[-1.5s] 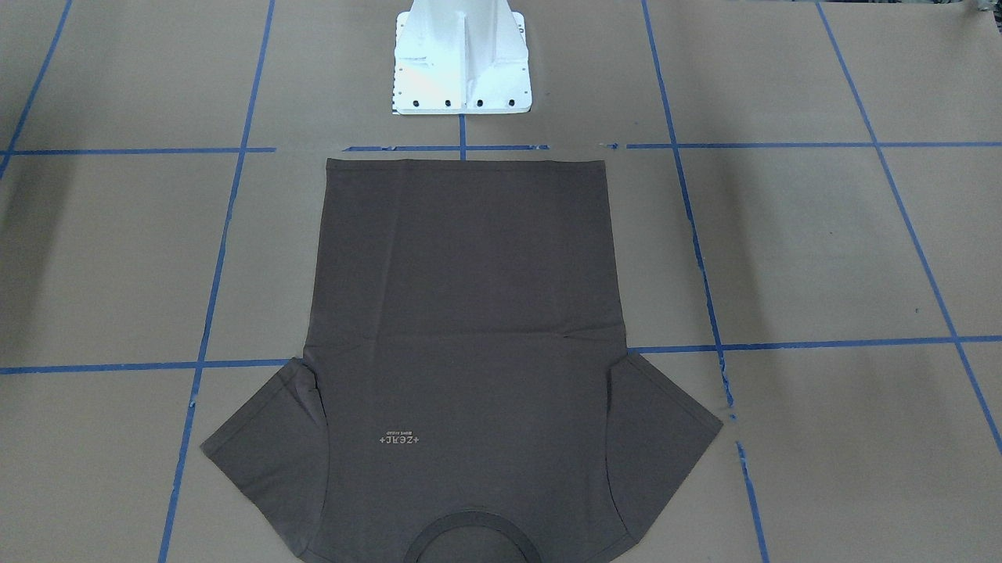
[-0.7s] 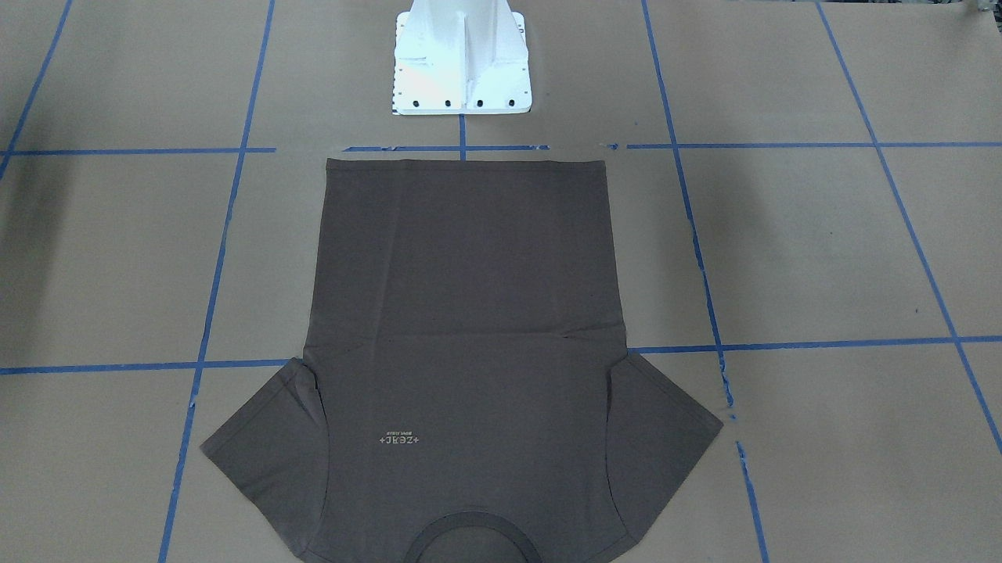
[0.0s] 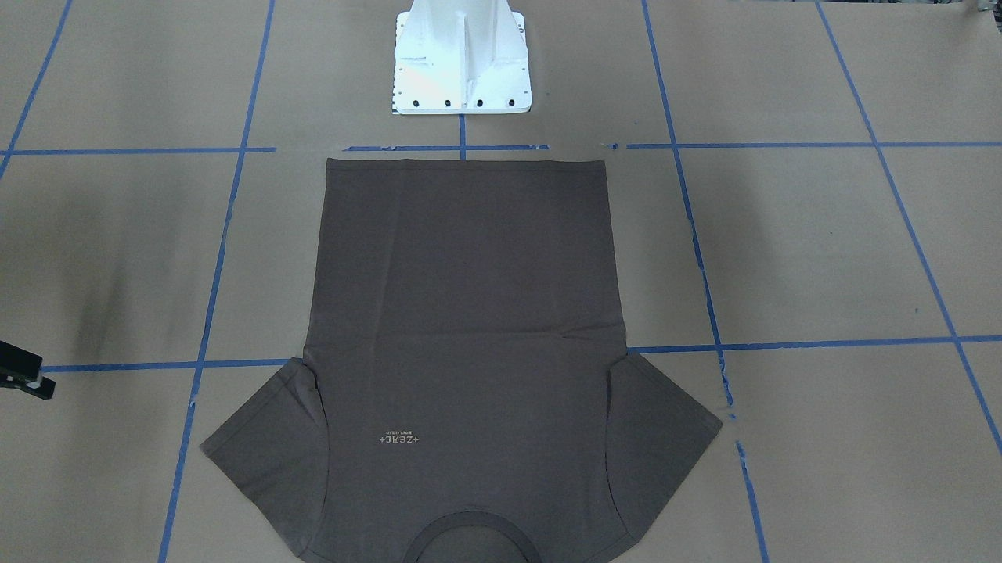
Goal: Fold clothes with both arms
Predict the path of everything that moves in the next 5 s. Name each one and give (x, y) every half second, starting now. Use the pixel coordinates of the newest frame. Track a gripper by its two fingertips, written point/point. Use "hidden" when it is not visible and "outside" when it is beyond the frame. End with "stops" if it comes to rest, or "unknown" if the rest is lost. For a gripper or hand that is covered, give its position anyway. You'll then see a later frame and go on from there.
robot's left gripper: outside outside outside outside outside outside outside outside outside outside (976, 343)/(907, 328)
robot's right gripper: (38, 384)/outside (198, 445)/(129, 458) (240, 446)/(175, 459) (243, 440)/(180, 451) (239, 441)/(185, 451) (223, 448)/(212, 450) (242, 454)/(240, 454) (312, 460)/(311, 461) (389, 458)/(386, 459) (418, 445)/(374, 457) (365, 410)/(296, 413)

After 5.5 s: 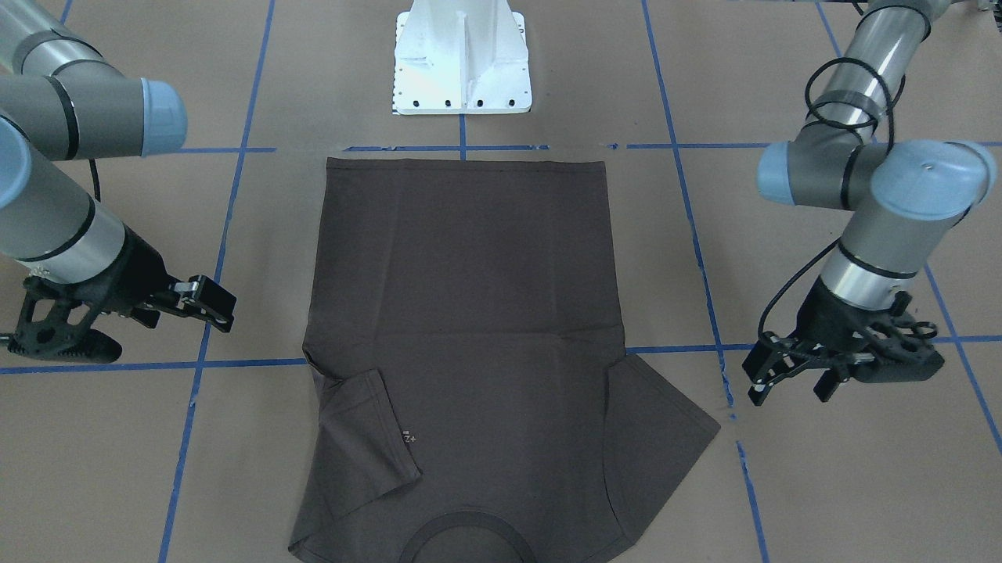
robot's left gripper: (821, 397)/(759, 398) (760, 428)/(705, 436) (740, 425)/(687, 433) (742, 427)/(688, 435) (732, 431)/(693, 437) (724, 433)/(698, 437) (713, 436)/(706, 437) (695, 429)/(693, 429) (625, 427)/(624, 427) (538, 423)/(537, 424) (515, 424)/(514, 424)
robot's right gripper: (236, 333)/(168, 329) (211, 283)/(143, 285) (217, 273)/(149, 275) (220, 272)/(152, 273) (219, 269)/(151, 270) stops

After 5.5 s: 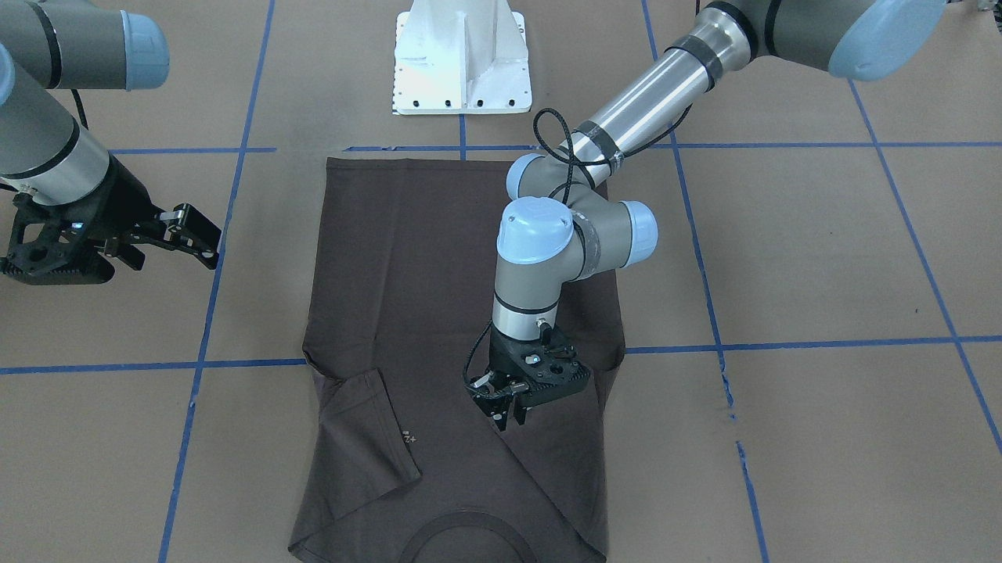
robot's left gripper: (512, 424)/(504, 426) (524, 388)/(469, 397) (575, 318)/(518, 317) (596, 274)/(536, 269) (589, 263)/(528, 256) (586, 258)/(524, 250) (587, 258)/(526, 249) (589, 259)/(527, 250) (590, 259)/(528, 251) (590, 250)/(532, 248) (579, 200)/(536, 211)
robot's right gripper: (216, 263)/(148, 265) (222, 253)/(155, 255) (278, 203)/(216, 201) (336, 172)/(285, 168) (352, 172)/(305, 167) (364, 166)/(317, 162) (359, 169)/(316, 165) (347, 170)/(331, 168) (344, 164)/(343, 164) (347, 159)/(346, 159) (349, 152)/(348, 152)

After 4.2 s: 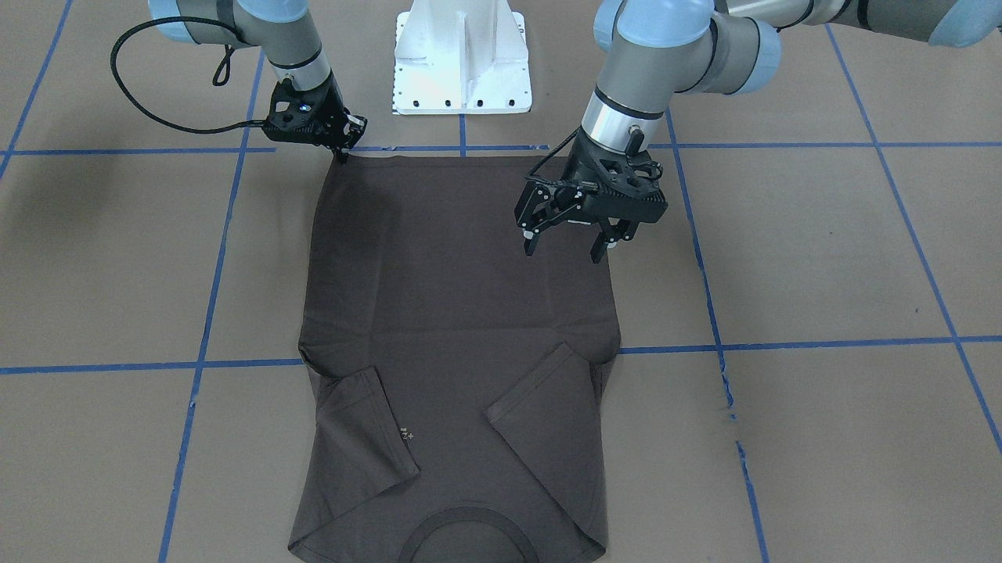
dark brown T-shirt: (459, 366) (459, 365) (459, 364) (459, 363) (459, 363) (459, 363) (459, 363) (459, 363) (459, 362) (459, 361) (457, 338)
robot's left gripper: (591, 261)/(530, 253) (578, 226)/(528, 229) (592, 186)/(552, 200) (604, 149)/(567, 167) (593, 144)/(557, 162) (594, 143)/(557, 161) (598, 147)/(561, 165) (602, 153)/(566, 171) (600, 157)/(569, 173) (588, 165)/(578, 170) (583, 164)/(581, 165)

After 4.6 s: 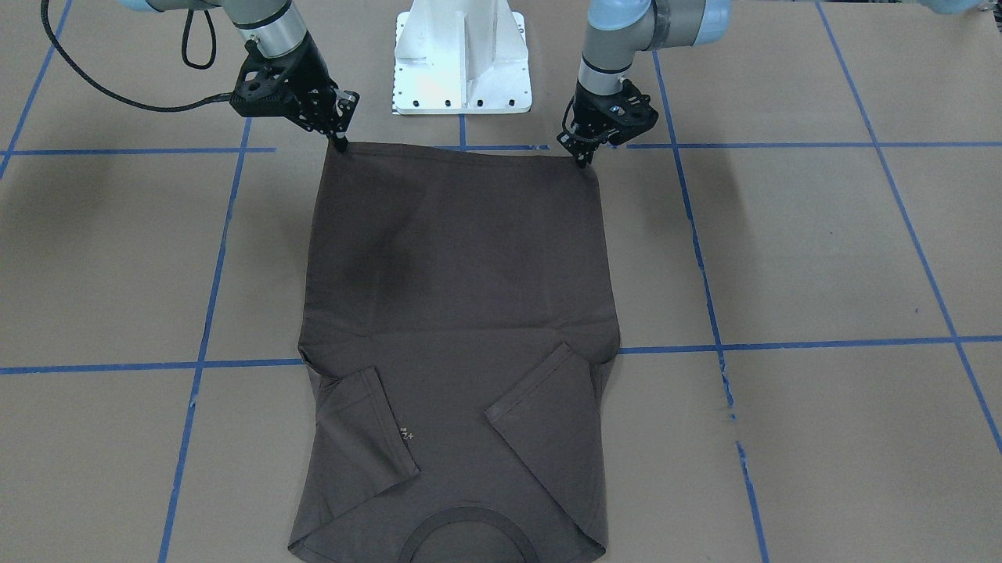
dark brown T-shirt: (459, 361) (457, 330) (455, 298) (454, 276) (453, 293) (453, 311) (453, 331) (453, 347) (453, 351) stops
robot's left gripper: (586, 165)/(579, 169) (583, 162)/(582, 162) (579, 117)/(578, 118) (568, 69)/(567, 69) (567, 88)/(566, 88) (598, 145)/(596, 145) (622, 229)/(621, 229) (634, 310)/(632, 311) (623, 368)/(622, 369) (630, 399)/(629, 400) (624, 409)/(623, 409)
robot's right gripper: (345, 150)/(344, 150) (341, 148)/(340, 148) (341, 118)/(340, 118) (335, 63)/(334, 63) (331, 89)/(329, 89) (331, 157)/(329, 158) (300, 256)/(298, 256) (293, 342)/(291, 343) (293, 387)/(291, 387) (298, 415)/(296, 415) (292, 427)/(290, 427)

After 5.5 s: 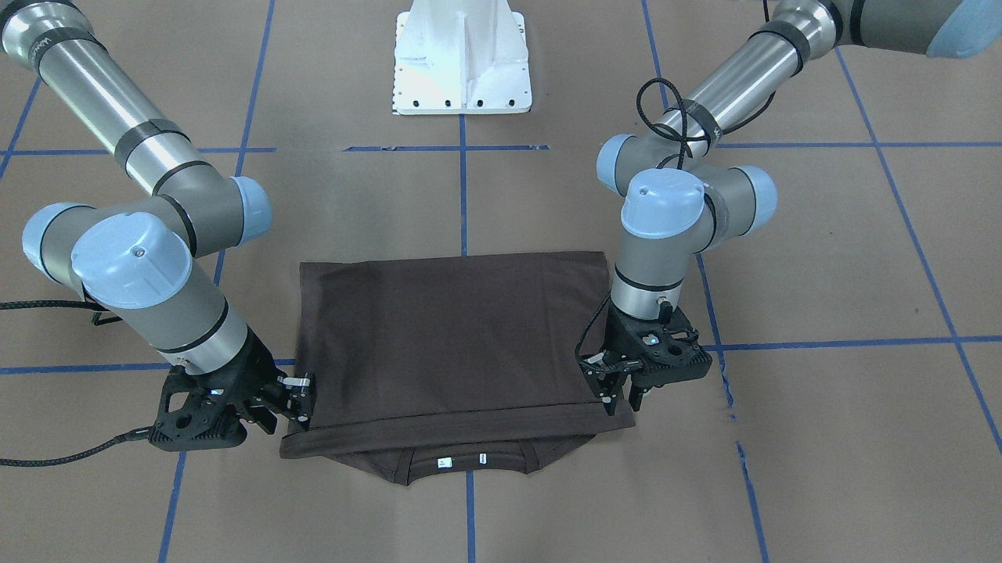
dark brown T-shirt: (453, 360) (453, 360) (453, 360) (453, 360) (453, 360) (447, 349) (421, 306) (386, 249) (376, 231) stops
robot's left gripper: (630, 409)/(611, 412) (661, 401)/(603, 405) (676, 383)/(618, 383) (683, 367)/(625, 365) (682, 364)/(624, 362) (680, 364)/(622, 361) (674, 358)/(616, 354) (649, 332)/(594, 326) (579, 267)/(535, 267) (547, 210)/(509, 222) (545, 203)/(511, 217)
robot's right gripper: (306, 426)/(279, 428) (321, 414)/(260, 420) (332, 337)/(276, 345) (334, 288)/(283, 291) (344, 280)/(302, 282) (327, 271)/(324, 272) (318, 188)/(317, 188) (317, 99)/(309, 101) (329, 104)/(288, 117) (321, 142)/(273, 155) (318, 150)/(270, 162)

